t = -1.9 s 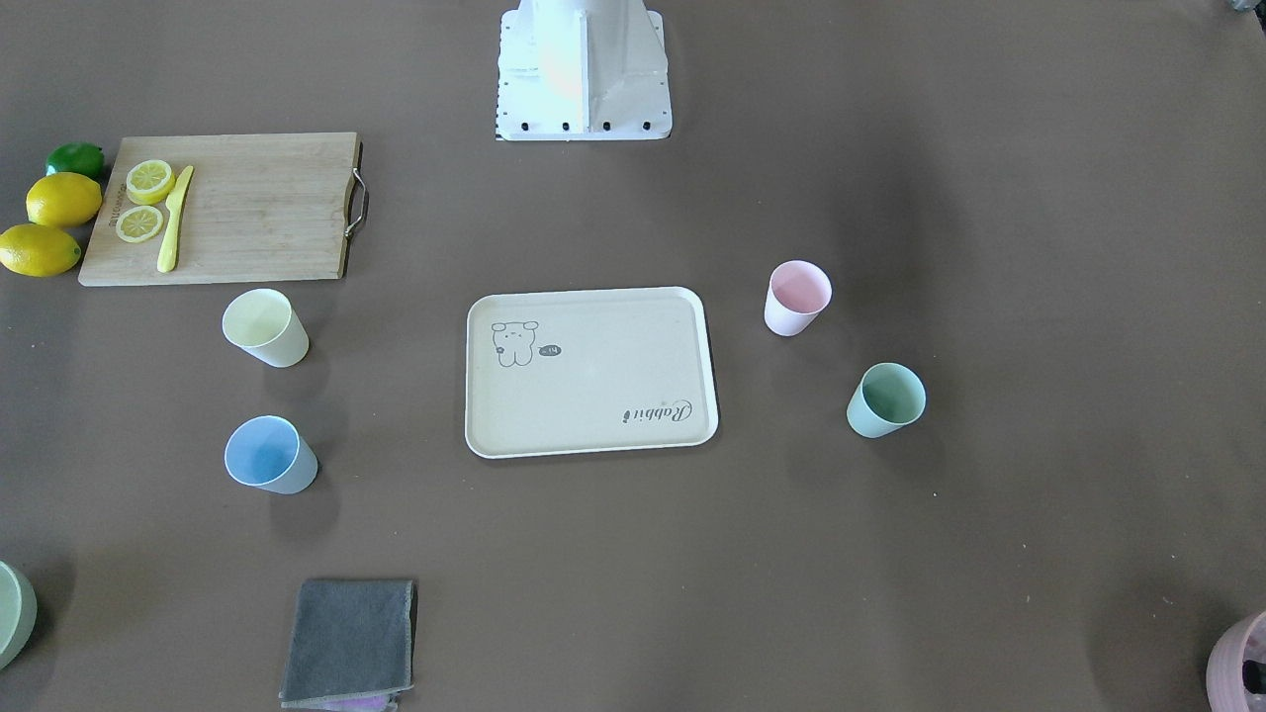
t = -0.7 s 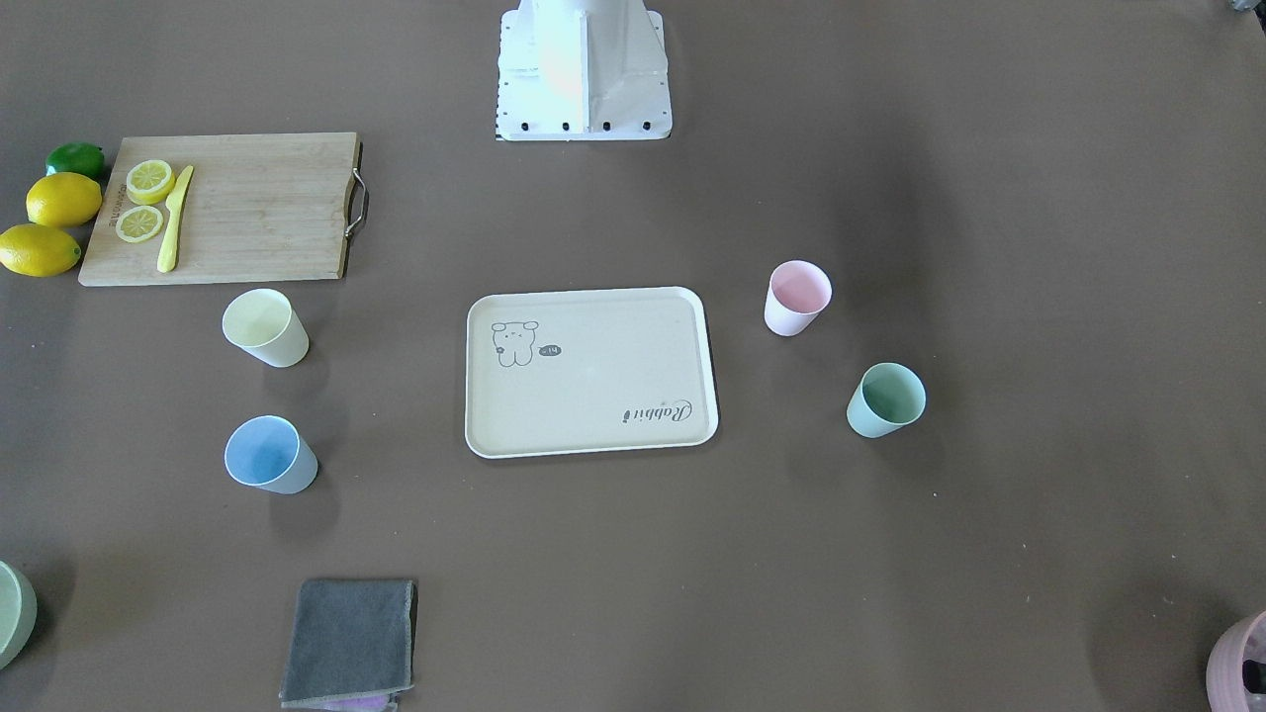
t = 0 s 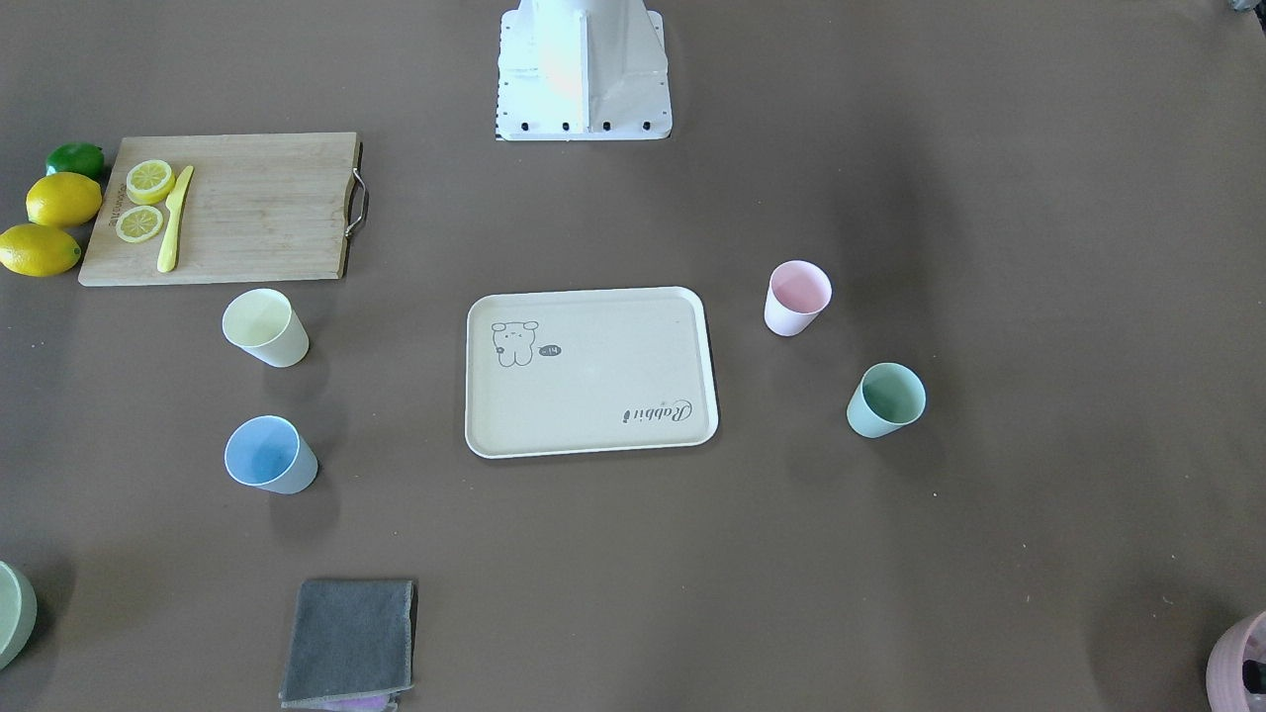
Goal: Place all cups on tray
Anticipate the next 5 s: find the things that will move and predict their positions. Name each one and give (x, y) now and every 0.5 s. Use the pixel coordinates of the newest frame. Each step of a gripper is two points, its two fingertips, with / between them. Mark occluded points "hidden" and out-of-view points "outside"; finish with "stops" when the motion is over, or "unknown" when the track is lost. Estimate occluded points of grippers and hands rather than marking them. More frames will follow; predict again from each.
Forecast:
pale yellow cup: (265, 328) (265, 328) (265, 328) (265, 328) (265, 328) (265, 328) (265, 328) (265, 328) (277, 320) (336, 308) (431, 305)
robot's right gripper: outside outside outside outside (176, 319)/(95, 330) (262, 308)/(189, 318) (265, 313)/(192, 321) (265, 317)/(214, 323) (255, 318)/(251, 319) (296, 308)/(294, 308) (431, 307)/(429, 308)

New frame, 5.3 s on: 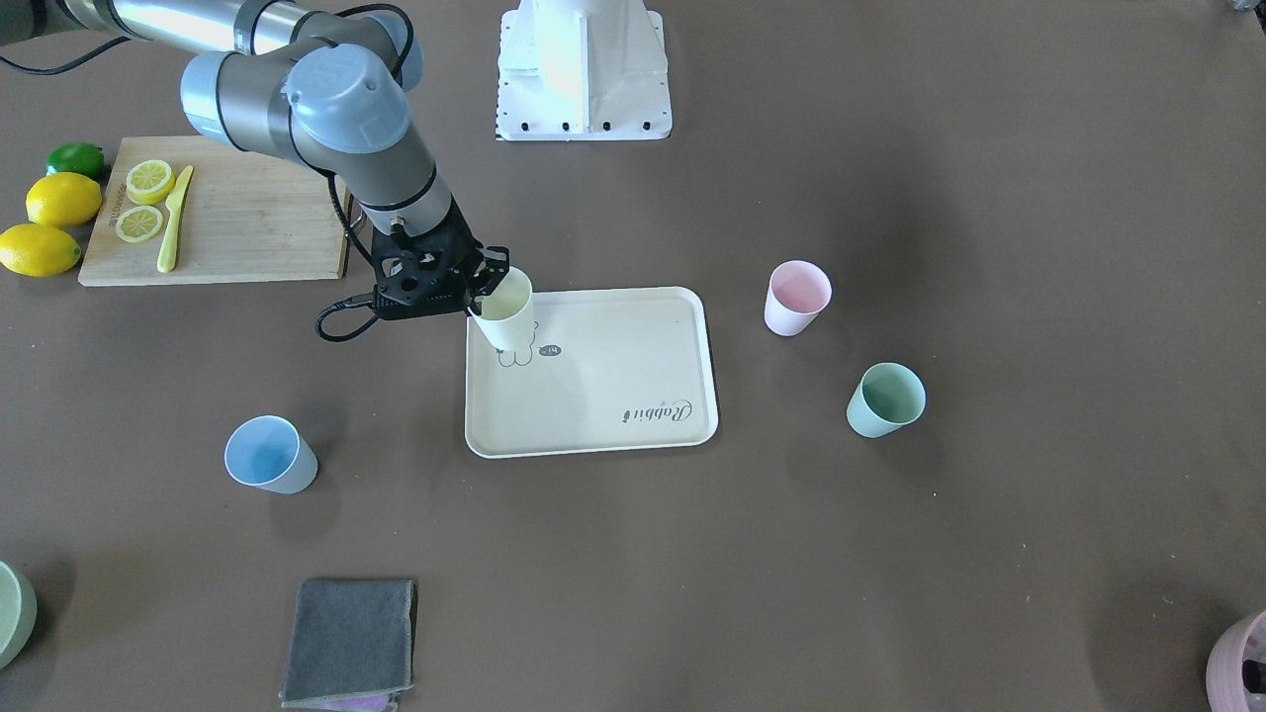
pink cup: (797, 297) (797, 297) (797, 297) (797, 297) (797, 297) (797, 297) (797, 297) (787, 298) (741, 302) (695, 306) (666, 313)
robot's left gripper: outside outside/(1222, 299) (1142, 281)/(1078, 281) (1074, 266)/(1010, 265) (963, 258)/(900, 261) (877, 282)/(814, 285) (849, 294)/(798, 297) (815, 298)/(810, 298) (787, 290)/(785, 290) (710, 304)/(708, 305) (682, 320)/(680, 320)
robot's right gripper: (474, 310)/(472, 310) (491, 310)/(489, 311) (494, 314)/(489, 314) (511, 310)/(471, 313) (493, 315)/(420, 320) (433, 340)/(354, 343) (401, 354)/(320, 357) (359, 366)/(277, 370) (309, 379)/(224, 386) (270, 386)/(183, 393) (249, 388)/(162, 395)

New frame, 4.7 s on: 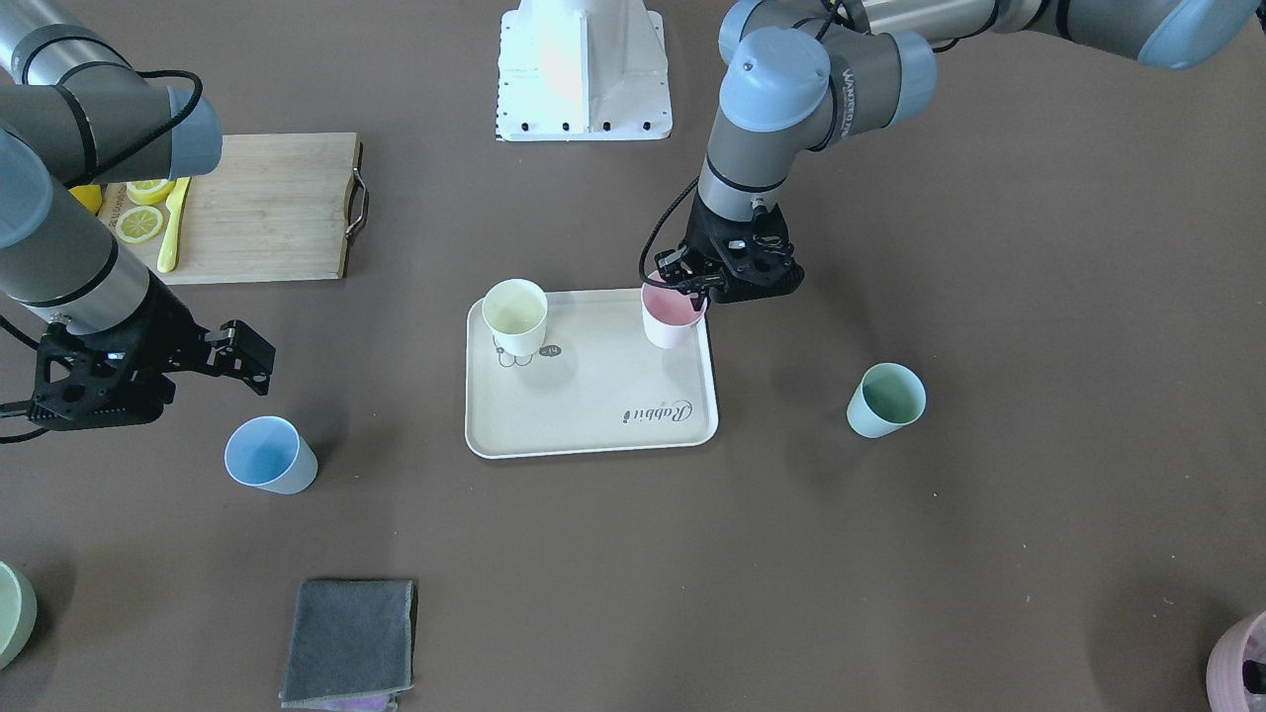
pink cup: (672, 309) (660, 317) (649, 324) stops
blue cup: (271, 455) (271, 455) (271, 455) (271, 455) (271, 455) (275, 453) (307, 435) (381, 419) (469, 404) (492, 405) (505, 409)
robot's left gripper: (691, 311)/(689, 311) (678, 328)/(676, 328) (690, 323)/(660, 325) (722, 287)/(654, 291) (738, 271)/(668, 276) (771, 268)/(696, 271) (834, 285)/(755, 285) (909, 310)/(824, 308) (1011, 340)/(923, 336) (1026, 353)/(938, 348) (1028, 362)/(941, 358)
robot's right gripper: (256, 387)/(169, 395) (246, 388)/(159, 395) (240, 388)/(153, 395) (238, 394)/(152, 401) (251, 428)/(169, 437) (273, 438)/(198, 448) (291, 435)/(269, 438) (348, 428)/(345, 429) (462, 401)/(459, 401) (496, 400)/(492, 401) (519, 397)/(461, 398)

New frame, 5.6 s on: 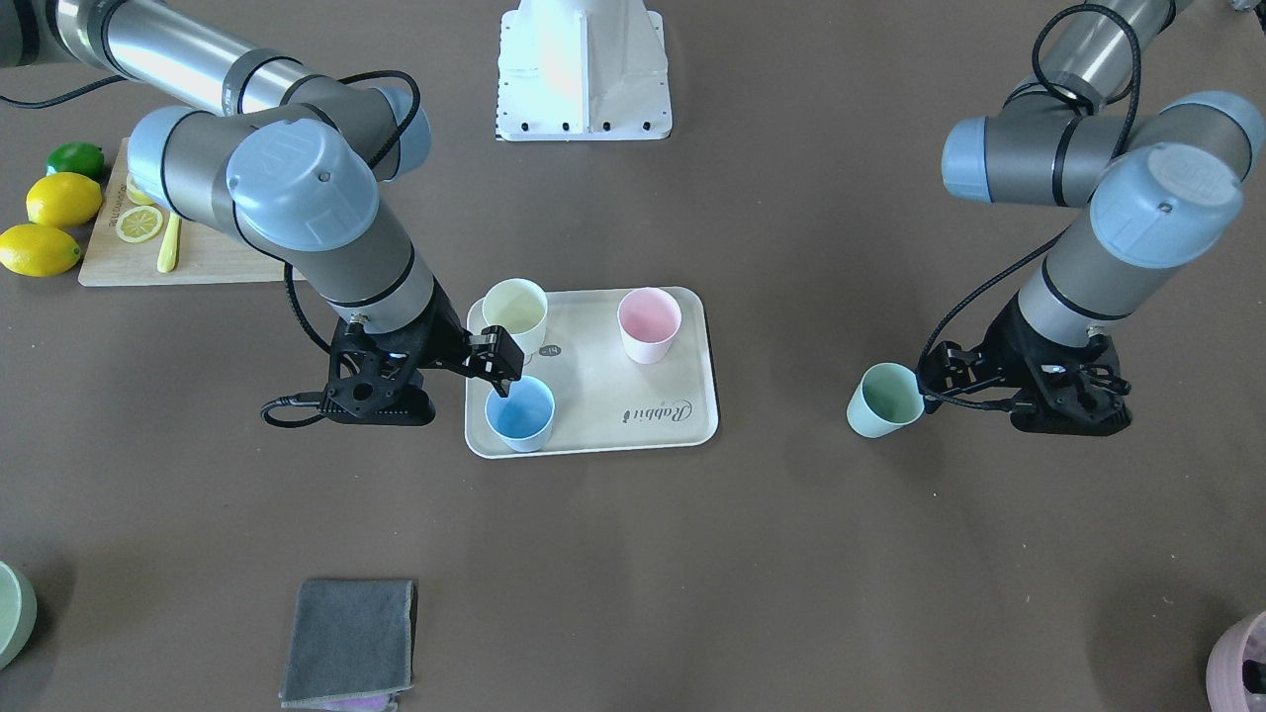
green cup: (886, 400) (886, 400) (884, 400) (862, 402) (803, 393) (729, 382) (697, 387) (672, 393) stops
robot's left gripper: (1001, 413)/(923, 409) (962, 400)/(893, 396) (925, 401)/(894, 398) (902, 407)/(900, 407) (836, 400)/(834, 400) (726, 371)/(724, 371) (703, 381)/(701, 382) (701, 395)/(698, 396) (739, 398)/(684, 402) (907, 374)/(825, 366) (1216, 359)/(1121, 346)
robot's right gripper: (496, 388)/(415, 386) (456, 400)/(372, 396) (425, 406)/(339, 401) (378, 389)/(290, 385) (258, 365)/(166, 365) (204, 365)/(109, 367) (199, 365)/(104, 367) (197, 367)/(103, 368) (190, 369)/(95, 370) (95, 366)/outside outside

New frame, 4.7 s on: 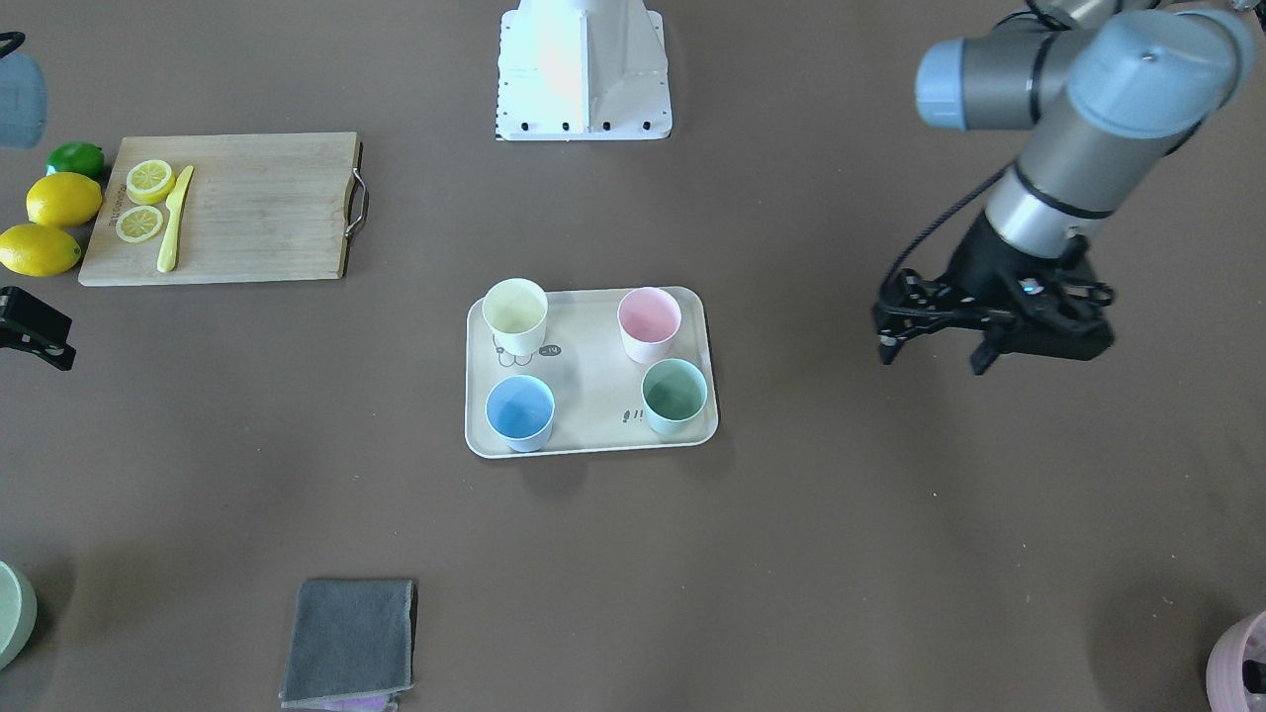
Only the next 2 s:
robot's left gripper: (1052, 369)/(965, 360) outside/(1236, 327) outside outside outside
robot's right gripper: (36, 351)/outside outside outside outside outside

